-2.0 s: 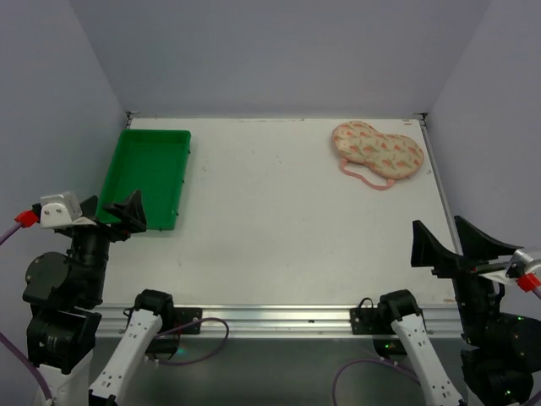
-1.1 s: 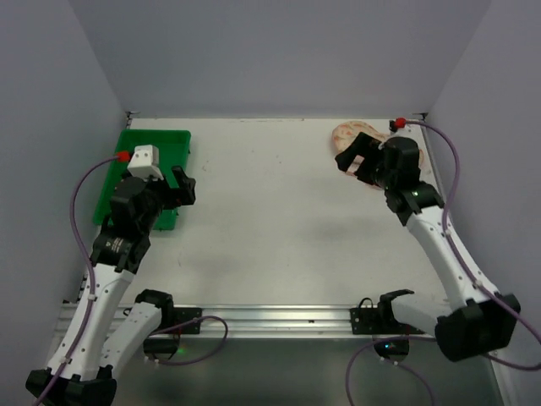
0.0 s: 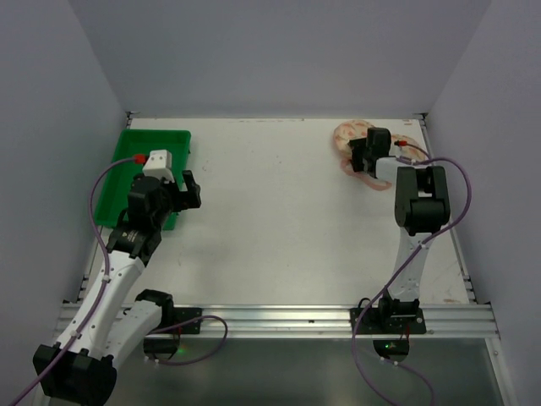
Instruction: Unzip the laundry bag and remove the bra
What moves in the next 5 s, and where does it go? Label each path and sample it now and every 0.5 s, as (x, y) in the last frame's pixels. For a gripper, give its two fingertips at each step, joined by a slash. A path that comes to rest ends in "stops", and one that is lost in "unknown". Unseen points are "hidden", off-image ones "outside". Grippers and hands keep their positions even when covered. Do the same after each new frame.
floral mesh laundry bag: (378, 150) (348, 155) (289, 186) (260, 211) (257, 215) (262, 214) (276, 211) (283, 208) stops
robot's left gripper: (168, 189)/(198, 187) (168, 188)/(198, 187) (169, 188)/(200, 187) (170, 188)/(200, 187) (187, 195)/(214, 196) (220, 238)/(243, 235) (280, 247)/(301, 247) (269, 228)/(292, 227) (260, 233)/(279, 229) (273, 239)/(288, 234) (278, 239)/(288, 233)
robot's right gripper: (351, 143)/(352, 157) (341, 154)/(341, 154) (287, 197)/(287, 197) (269, 240)/(275, 236) (277, 215)/(298, 211) (295, 225)/(317, 227) (317, 216)/(338, 221) (318, 222)/(341, 227) (309, 221)/(331, 221) stops

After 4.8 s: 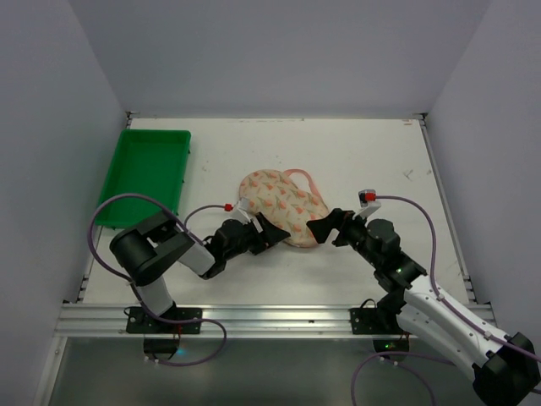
floral mesh laundry bag: (284, 207) (284, 207) (279, 206) (270, 205) (264, 207) (262, 207) stops
robot's left gripper: (278, 241)/(289, 235) (284, 236)/(289, 233) (285, 230)/(285, 230) (272, 227)/(272, 227) (268, 230)/(268, 230) (267, 231)/(267, 231) (267, 226)/(267, 226) (268, 227)/(268, 227) (268, 228)/(268, 228) (267, 229)/(267, 229) (264, 224)/(264, 224)
robot's right gripper: (309, 222)/(329, 221) (309, 223)/(330, 221) (304, 230)/(325, 226) (288, 243)/(299, 238) (281, 245)/(287, 243) (278, 243)/(283, 242) (277, 245)/(282, 244) (274, 242)/(281, 241) (275, 240)/(280, 239) (280, 239)/(280, 239) (283, 239)/(283, 239)

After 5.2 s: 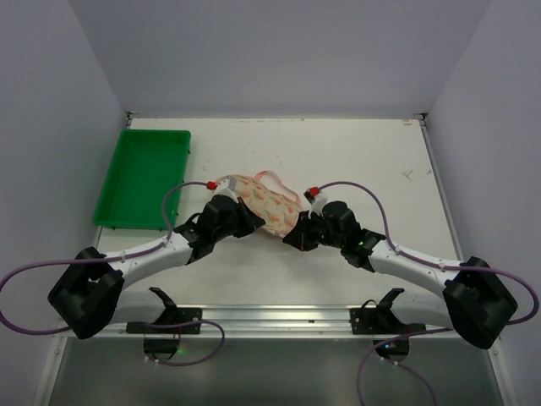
floral mesh laundry bag: (260, 204) (262, 199) (259, 198) (261, 197) (268, 196) (278, 200) (275, 200) (277, 199) (283, 198) (290, 207) (290, 210)
robot's left gripper: (263, 221)/(263, 221) (248, 217)/(260, 213) (247, 235)/(260, 228) (258, 229)/(258, 229) (258, 218)/(258, 218) (240, 217)/(258, 216) (242, 241)/(255, 235) (254, 231)/(254, 231) (252, 215)/(252, 215) (242, 213)/(250, 213) (238, 236)/(256, 227)
robot's right gripper: (283, 240)/(283, 240) (268, 241)/(268, 241) (260, 240)/(260, 240) (263, 240)/(263, 240) (268, 239)/(268, 239) (264, 246)/(264, 246) (257, 245)/(257, 245) (258, 246)/(258, 246) (264, 240)/(264, 240) (262, 243)/(262, 243) (255, 243)/(255, 243)

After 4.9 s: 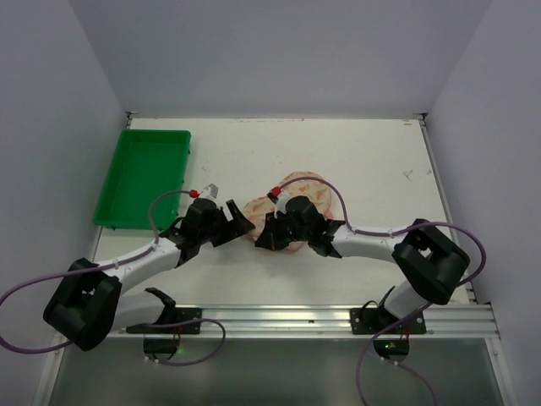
floral mesh laundry bag: (290, 210) (287, 210) (287, 207) (294, 219) (288, 220) (285, 221) (281, 221) (280, 224) (278, 227) (276, 227) (271, 213)
robot's left gripper: (235, 235)/(254, 227) (255, 230)/(255, 230) (252, 219)/(252, 219) (244, 212)/(248, 212) (229, 233)/(248, 226) (252, 231)/(254, 229) (250, 218)/(250, 218) (240, 210)/(242, 210) (229, 219)/(250, 210) (254, 231)/(259, 229) (258, 213)/(258, 213)
robot's right gripper: (256, 244)/(256, 244) (255, 243)/(255, 243) (262, 239)/(262, 239) (265, 241)/(265, 241) (255, 242)/(255, 242) (254, 241)/(254, 241) (262, 236)/(262, 236) (267, 238)/(267, 238) (259, 242)/(259, 242) (257, 240)/(257, 240) (264, 235)/(264, 235)

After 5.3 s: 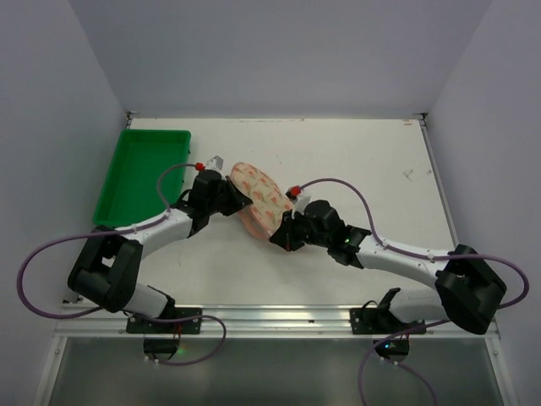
floral mesh laundry bag: (268, 206) (271, 203) (269, 202) (269, 199) (277, 195) (281, 195) (281, 196) (281, 195) (281, 193) (274, 190) (266, 198)
robot's left gripper: (251, 202)/(251, 202) (244, 201)/(265, 195) (237, 223)/(253, 216) (253, 219)/(253, 219) (254, 205)/(254, 205) (233, 205)/(255, 201) (237, 230)/(250, 224) (249, 222)/(249, 222) (244, 213)/(244, 213) (243, 214)/(243, 214) (245, 233)/(245, 233)
robot's right gripper: (270, 239)/(270, 239) (266, 244)/(266, 244) (250, 234)/(250, 234) (254, 234)/(254, 234) (268, 238)/(268, 238) (259, 245)/(259, 245) (249, 236)/(249, 236) (251, 236)/(251, 236) (262, 238)/(262, 238) (287, 231)/(287, 231) (289, 230)/(289, 230)

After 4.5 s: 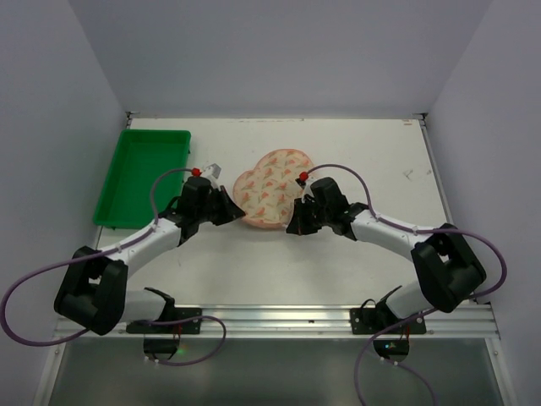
floral mesh laundry bag: (273, 189) (265, 199) (271, 212) (273, 218) (272, 218) (272, 218) (272, 217) (285, 221) (296, 226) stops
robot's left gripper: (243, 214)/(243, 214) (247, 235)/(247, 235) (251, 262)/(270, 257) (234, 219)/(261, 215) (238, 200)/(261, 199) (255, 207)/(262, 207) (265, 197)/(266, 197) (316, 195)/(322, 196) (294, 185)/(318, 187) (258, 193)/(285, 194) (261, 201)/(288, 204)
robot's right gripper: (288, 230)/(288, 230) (289, 230)/(289, 230) (288, 227)/(301, 224) (294, 220)/(317, 214) (306, 226)/(329, 219) (305, 227)/(328, 221) (307, 228)/(330, 222) (328, 220)/(352, 216) (334, 218)/(359, 216) (311, 222)/(334, 221) (306, 227)/(327, 226)

